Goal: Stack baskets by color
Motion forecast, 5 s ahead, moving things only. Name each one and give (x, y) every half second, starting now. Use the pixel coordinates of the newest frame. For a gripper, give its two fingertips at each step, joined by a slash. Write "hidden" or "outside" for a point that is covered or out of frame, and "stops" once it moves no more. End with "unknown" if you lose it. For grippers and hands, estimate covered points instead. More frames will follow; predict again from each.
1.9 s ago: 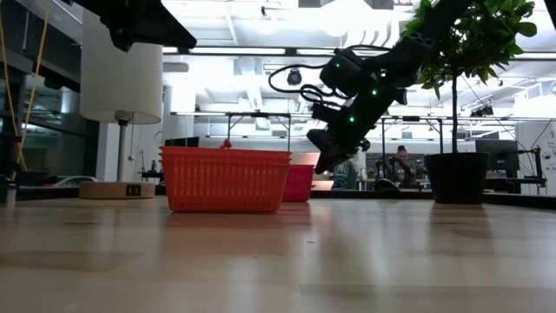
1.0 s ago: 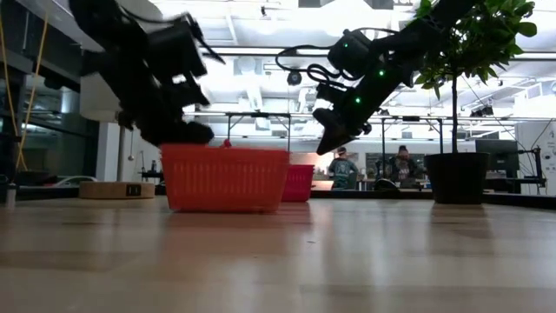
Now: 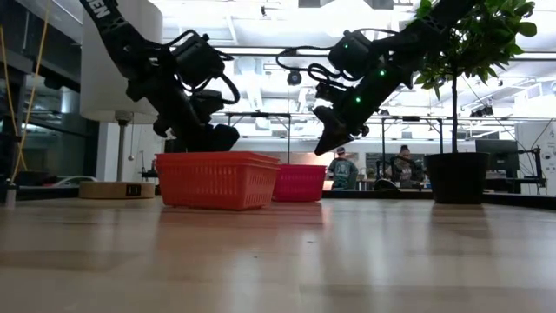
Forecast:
stack of orange baskets: (218, 180) (218, 180) (218, 180) (218, 180) (218, 180) (218, 180) (218, 180) (218, 180) (218, 180) (233, 179) (286, 139)
stack of pink baskets: (297, 183) (297, 183) (293, 183) (292, 183) (291, 183) (285, 183) stops
robot's left gripper: (213, 157)/(213, 157) (228, 106)/(228, 106) (224, 23)/(224, 23) outside outside outside outside stops
robot's right gripper: (315, 154)/(315, 154) (342, 176)/(342, 176) (326, 171)/(326, 171) (310, 173)/(310, 173) (332, 183)/(333, 183) (315, 171)/(315, 171) (317, 150)/(317, 150) (285, 101)/(282, 101) (275, 162)/(259, 151) (274, 180)/(267, 175) (287, 125)/(286, 125)

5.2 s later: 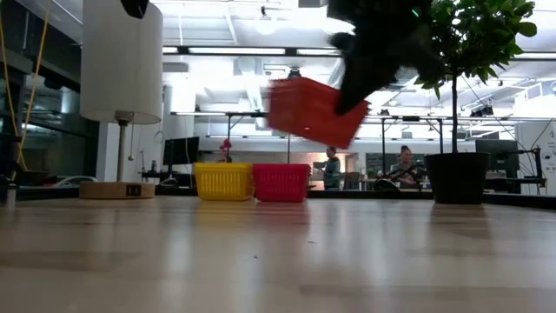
stack of orange baskets: (315, 112) (331, 145) (347, 177) (351, 181) stops
robot's left gripper: outside outside outside outside outside outside outside outside (168, 24)/(168, 24) (139, 31)/(139, 31) (138, 65)/(138, 65)
robot's right gripper: (335, 114)/(335, 114) (353, 142)/(353, 142) (349, 174)/(349, 174) (356, 176)/(355, 174) (367, 159)/(362, 152) (412, 131)/(407, 134) (396, 50)/(395, 51) (396, 49)/(396, 49) (395, 51)/(395, 51) (395, 53)/(395, 53) (399, 62)/(399, 62)

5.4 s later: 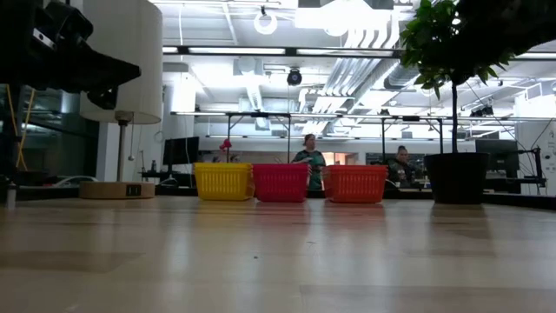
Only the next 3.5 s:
robot's right gripper: (421, 63)/(421, 63) (431, 75)/(431, 75) (434, 88)/(434, 88) stops

